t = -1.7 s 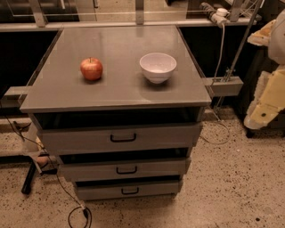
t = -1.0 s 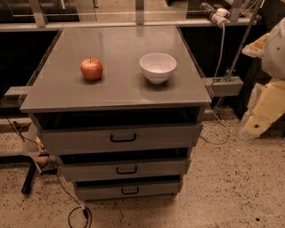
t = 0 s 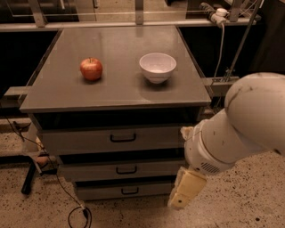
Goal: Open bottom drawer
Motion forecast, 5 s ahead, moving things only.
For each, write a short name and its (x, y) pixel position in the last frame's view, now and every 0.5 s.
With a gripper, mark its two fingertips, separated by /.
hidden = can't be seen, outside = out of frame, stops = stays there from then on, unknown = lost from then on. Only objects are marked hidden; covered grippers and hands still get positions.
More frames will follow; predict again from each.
robot gripper with yellow fingers: (182, 130)/(173, 207) (179, 143)/(166, 212) (176, 155)/(160, 217) (174, 165)/(155, 220) (172, 169)/(152, 220) (171, 175)/(149, 222) (170, 187)/(148, 226) (169, 187)/(148, 226) (170, 188)/(149, 224) (169, 188)/(149, 222) (165, 188)/(146, 221)

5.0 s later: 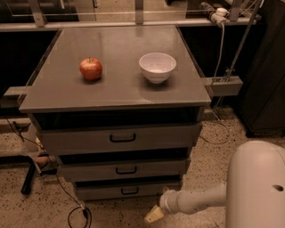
robot gripper with yellow fingers: (165, 188)/(146, 221) (163, 184)/(145, 217) (161, 181)/(143, 213) (160, 178)/(142, 209) (159, 177)/(142, 207) (158, 177)/(141, 207) (157, 178)/(141, 208) (157, 179)/(141, 209) (156, 180)/(140, 211) (157, 184)/(141, 215) (158, 187)/(142, 218)

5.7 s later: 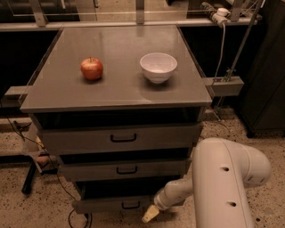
gray drawer with black handle: (128, 196) (128, 199) (128, 199) (128, 199) (128, 199) (128, 199) (128, 199) (128, 201) (128, 203) (129, 206) (130, 208)
robot gripper with yellow fingers: (159, 191)/(144, 221) (165, 199)/(149, 226) (167, 201)/(151, 226) (165, 191)/(147, 223) (164, 190)/(146, 223) (164, 193)/(147, 226) (164, 198)/(149, 226) (166, 202)/(151, 226) (167, 205)/(153, 226) (174, 211)/(160, 226) (181, 218)/(167, 226)

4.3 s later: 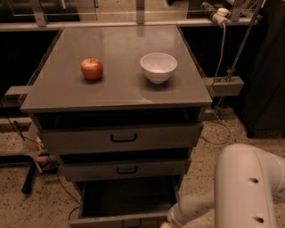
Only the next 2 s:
robot gripper with yellow fingers: (172, 209)/(157, 226) (179, 216)/(164, 226) (177, 218)/(163, 226) (174, 218)/(160, 226) (176, 220)/(162, 226)

